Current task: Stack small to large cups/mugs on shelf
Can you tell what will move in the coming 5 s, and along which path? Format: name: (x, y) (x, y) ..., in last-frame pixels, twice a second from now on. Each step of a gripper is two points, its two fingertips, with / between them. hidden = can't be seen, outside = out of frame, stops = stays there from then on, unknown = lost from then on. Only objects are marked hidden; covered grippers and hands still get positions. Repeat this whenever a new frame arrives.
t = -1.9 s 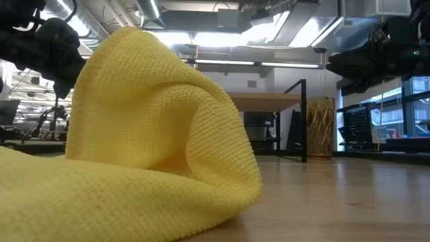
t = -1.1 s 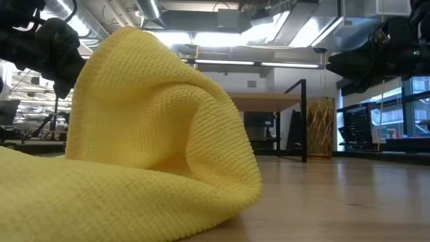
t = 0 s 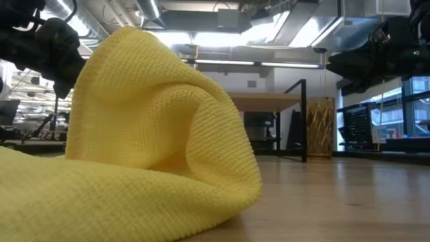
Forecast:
robot's left gripper: (106, 83)/(106, 79) (106, 83)/(106, 79) (106, 83)/(106, 79) (106, 83)/(106, 80) (109, 76)/(109, 73) (115, 54)/(115, 48) (115, 48)/(115, 42) (113, 42)/(112, 36) (104, 15)/(100, 8) (104, 15)/(99, 8) (104, 11)/(99, 3)
robot's right gripper: (328, 61)/(326, 67) (328, 61)/(326, 67) (328, 61)/(326, 67) (328, 61)/(326, 67) (328, 61)/(326, 67) (338, 18)/(334, 28) outside outside outside outside outside

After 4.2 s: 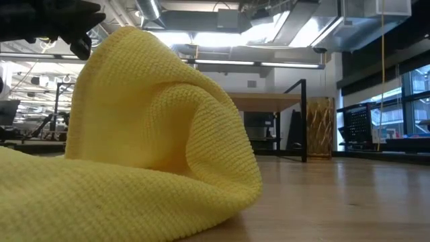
robot's left gripper: (104, 14)/(99, 8) (104, 15)/(99, 8) (103, 7)/outside (106, 11)/(102, 3) (106, 11)/(102, 3) (108, 17)/(104, 9) (108, 18)/(104, 10) (108, 17)/(104, 10) (109, 20)/(106, 13) stops
robot's right gripper: outside outside outside outside outside outside (341, 6)/(348, 11) (352, 55)/(360, 56) (323, 74)/(330, 76) (325, 96)/(337, 97) (325, 107)/(334, 107)

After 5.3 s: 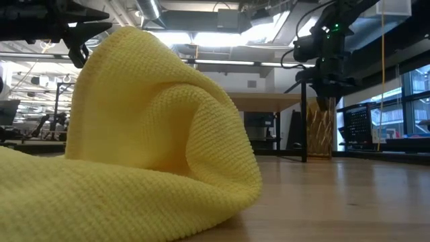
amber textured tumbler: (320, 128) (327, 123) (304, 59) (282, 59) (260, 60) (248, 59) (251, 61) (255, 63) stops
wooden shelf with black frame: (214, 117) (214, 117) (210, 117) (206, 117) (203, 117) stops
robot's left gripper: (111, 24)/(108, 16) (111, 24)/(108, 16) (112, 25)/(110, 18) (112, 25)/(110, 18) (113, 26)/(110, 19) (113, 32)/(111, 25) stops
robot's right gripper: (323, 109)/(330, 110) (335, 103)/(336, 103) (317, 44)/(317, 45) (302, 27)/(302, 27) (265, 38)/(266, 39) (263, 45)/(263, 45) (262, 45)/(264, 46) (262, 45)/(265, 47) (262, 44)/(264, 45) (264, 47)/(266, 48) (263, 26)/(265, 29)

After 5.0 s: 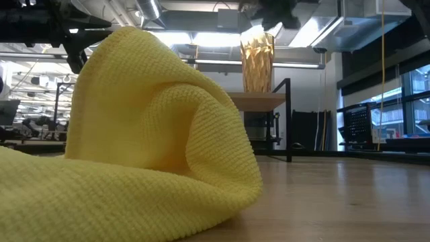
dark green cup: hidden hidden hidden hidden hidden hidden hidden hidden hidden (429, 50) (318, 33)
robot's right gripper: (263, 26)/(265, 29) outside outside outside outside outside outside outside outside outside (304, 15)/(304, 15)

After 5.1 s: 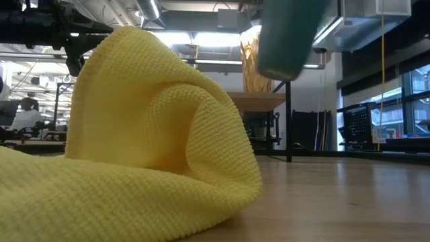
dark green cup: (290, 28) (226, 29) (202, 41) (204, 45) (208, 48) (207, 49) (206, 51) (205, 50) (200, 42) (193, 28) (198, 33)
robot's left gripper: (114, 38)/(113, 31) (114, 38)/(113, 31) (114, 40)/(113, 33) outside outside (163, 39)/(163, 39) (156, 49)/(156, 48) (155, 49)/(155, 49) (157, 46)/(157, 46) (136, 56)/(136, 56) (112, 62)/(112, 62)
robot's right gripper: (286, 16)/(286, 16) (232, 34)/(232, 34) (219, 30)/(219, 30) (222, 34)/(222, 34) (224, 36)/(225, 36) (223, 35)/(223, 36) (219, 38)/(220, 38) (221, 39)/(221, 39) (216, 30)/(217, 30) (215, 16)/(215, 16) (220, 21)/(220, 21)

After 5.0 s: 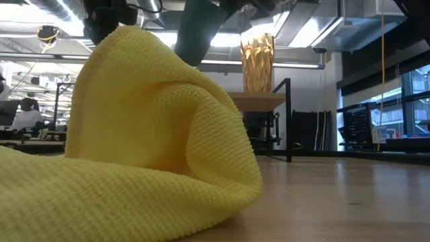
dark green cup: (198, 33) (220, 45) (226, 47) (224, 44) (221, 42) (217, 39) (200, 55) (179, 75) (179, 96) hidden hidden
robot's left gripper: (112, 62)/(112, 62) (106, 60)/(106, 60) (101, 60)/(101, 60) (101, 60)/(101, 60) (100, 60)/(100, 60) (101, 58)/(101, 58) (107, 44)/(107, 44) (103, 36)/(103, 36) (109, 35)/(109, 35) (109, 35)/(109, 35) (109, 25)/(109, 25)
robot's right gripper: (220, 21)/(220, 21) (245, 34)/(245, 34) (246, 32)/(246, 32) (246, 31)/(246, 31) (235, 14)/(235, 14) (255, 21)/(256, 22) (210, 38)/(210, 38) (207, 70)/(207, 70) (204, 85)/(204, 86) (191, 77)/(197, 81) (166, 42)/(173, 48)

